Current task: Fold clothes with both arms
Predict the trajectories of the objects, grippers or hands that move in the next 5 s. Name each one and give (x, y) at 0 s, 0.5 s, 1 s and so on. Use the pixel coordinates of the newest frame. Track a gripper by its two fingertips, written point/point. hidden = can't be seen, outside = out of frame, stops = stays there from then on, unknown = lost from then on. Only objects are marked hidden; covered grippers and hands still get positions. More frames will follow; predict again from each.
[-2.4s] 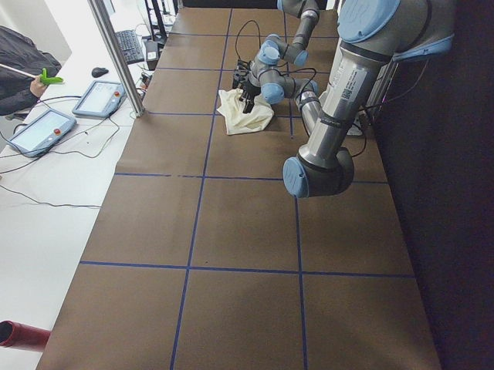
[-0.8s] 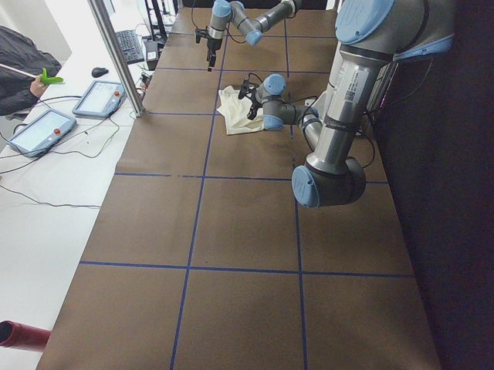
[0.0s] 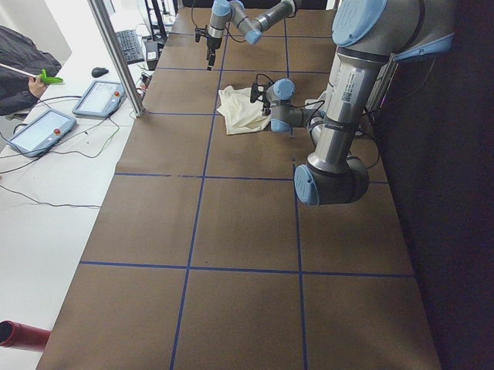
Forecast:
robot's left gripper: (263, 112)/(264, 94) (267, 117)/(266, 100) (268, 122)/(266, 105) (268, 124)/(266, 107) (258, 118)/(257, 101) (248, 123)/(249, 106) (248, 125)/(247, 112) (248, 128)/(247, 115) (248, 129)/(246, 116) (247, 129)/(246, 118) (244, 123)/(244, 123)

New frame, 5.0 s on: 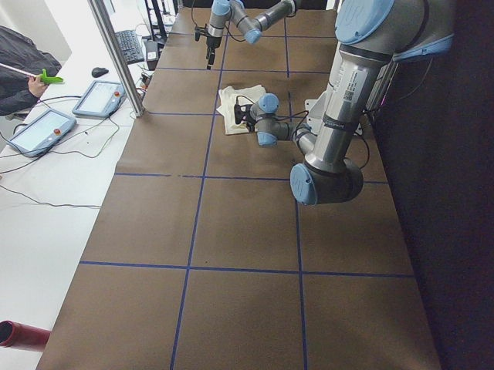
robot's left gripper: (245, 123)/(245, 123) (237, 129)/(237, 128) (231, 133)/(231, 128) (222, 131)/(221, 120) (220, 128)/(222, 113) (202, 131)/(211, 117) (177, 168)/(191, 152) (178, 227)/(192, 205) (189, 263)/(200, 237) (204, 266)/(213, 238) (206, 268)/(214, 240)
robot's right gripper: (209, 70)/(208, 60) (209, 69)/(208, 60) (209, 69)/(208, 60) (208, 68)/(208, 58) (203, 51)/(203, 43) (202, 18)/(200, 9) (218, 2)/outside (237, 2)/outside (244, 4)/outside stops

